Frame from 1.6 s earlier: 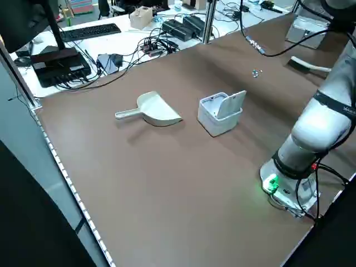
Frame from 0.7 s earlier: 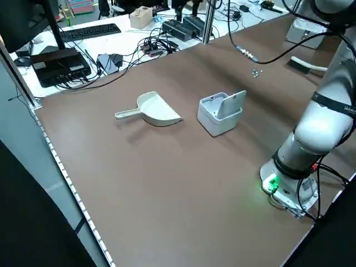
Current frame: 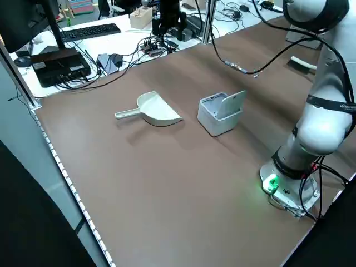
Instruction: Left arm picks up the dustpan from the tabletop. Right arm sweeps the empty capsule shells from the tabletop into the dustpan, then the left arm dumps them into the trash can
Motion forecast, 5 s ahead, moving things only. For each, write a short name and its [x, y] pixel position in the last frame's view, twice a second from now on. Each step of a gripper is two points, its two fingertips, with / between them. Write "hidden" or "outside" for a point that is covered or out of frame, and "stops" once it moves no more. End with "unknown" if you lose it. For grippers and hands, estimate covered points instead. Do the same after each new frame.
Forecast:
left gripper: [160, 42]/[180, 40] [154, 54]/[171, 48] [148, 66]/[159, 57] [140, 80]/[139, 69] [136, 94]/[133, 83] [132, 108]/[128, 96] [132, 114]/[129, 103] [132, 118]/[129, 107] [131, 120]/[128, 109] [130, 121]/[128, 112] [129, 120]/[128, 114]

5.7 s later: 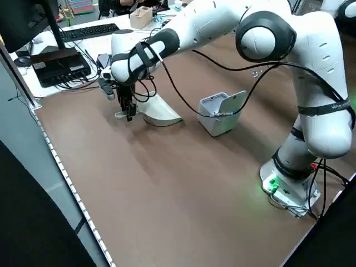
pale green dustpan: [154, 110] [154, 110] [157, 107] [178, 85] [198, 70] [214, 73] [231, 77] [240, 79] [242, 79] [244, 78] [244, 78]
white hand brush: hidden hidden hidden hidden hidden hidden hidden [279, 60] [276, 65] [273, 68] [271, 71]
left gripper: [130, 121]/[128, 115] [129, 119]/[128, 113] [131, 114]/[130, 109] [153, 90]/[153, 85] [175, 73]/[175, 68] [194, 74]/[194, 69] [213, 75]/[212, 70] [225, 76]/[223, 71] [227, 77]/[225, 72] stops
right gripper: outside outside outside outside outside outside outside [287, 63]/[288, 58] [284, 69]/[286, 64] [280, 73]/[282, 68] [277, 77]/[279, 72]

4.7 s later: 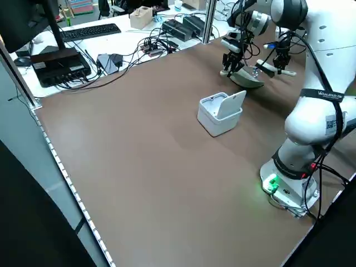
pale green dustpan: [244, 78] [245, 78] [245, 78] [245, 77] [245, 77] [245, 77] [245, 77] [245, 78] [244, 78] [242, 77] [241, 66]
white hand brush: [273, 70] [270, 72] [266, 75] [264, 78] [262, 77] [261, 76] [259, 73] [258, 67] [258, 59] [260, 43] [278, 37]
left gripper: [228, 77]/[226, 72] [228, 77]/[226, 72] [228, 77]/[226, 72] [229, 77]/[226, 72] [229, 77]/[227, 72] [229, 77]/[227, 72] [229, 77]/[227, 72] [228, 78]/[226, 72] [227, 78]/[225, 72] [225, 78]/[223, 73] [222, 73]/[220, 67]
right gripper: [279, 75]/[281, 70] [276, 78]/[278, 73] [273, 81]/[276, 76] [270, 84]/[273, 79] [269, 84]/[272, 78] [267, 83]/[270, 77] [266, 80]/[268, 75] [262, 73]/[265, 69] [260, 64]/[264, 60] [262, 48]/[265, 43] outside

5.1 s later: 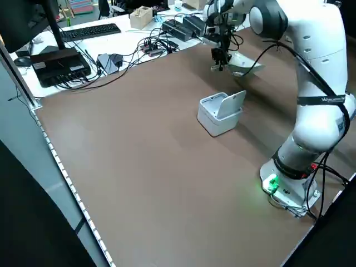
pale green dustpan: [240, 63] [232, 48] [223, 45] [214, 46] [205, 48] [201, 56] [197, 65] [195, 71] [193, 77] stops
white hand brush: [284, 36] hidden hidden hidden [307, 65] stops
left gripper: [221, 71]/[219, 66] [211, 61]/[209, 55] [199, 59]/[198, 53] [187, 58]/[186, 52] [176, 59]/[175, 53] [171, 64]/[170, 58] [166, 70]/[166, 64] [163, 73]/[164, 67] [161, 76]/[162, 69] [160, 74]/[162, 68] [160, 70]/[162, 63]

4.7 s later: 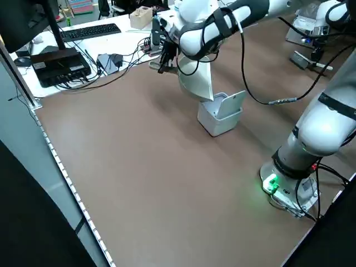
left gripper: [160, 73]/[162, 67] [161, 67]/[162, 60] [161, 64]/[163, 58] [161, 65]/[163, 58] [163, 64]/[165, 57] [166, 62]/[168, 55] [168, 61]/[169, 55] [167, 61]/[169, 55] [166, 61]/[168, 55] [166, 63]/[168, 56] [163, 67]/[165, 60]

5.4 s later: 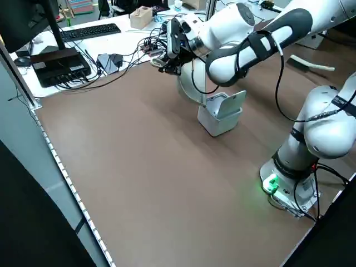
pale green dustpan: [190, 78] [192, 77] [194, 75] [195, 75] [195, 75] [196, 75] [196, 75] [197, 74] stops
left gripper: [160, 71]/[162, 65] [162, 69]/[165, 62] [165, 66]/[168, 59] [167, 64]/[169, 58] [169, 63]/[171, 57] [170, 63]/[172, 56] [171, 62]/[173, 55] [173, 60]/[175, 53] [174, 58]/[176, 52] stops

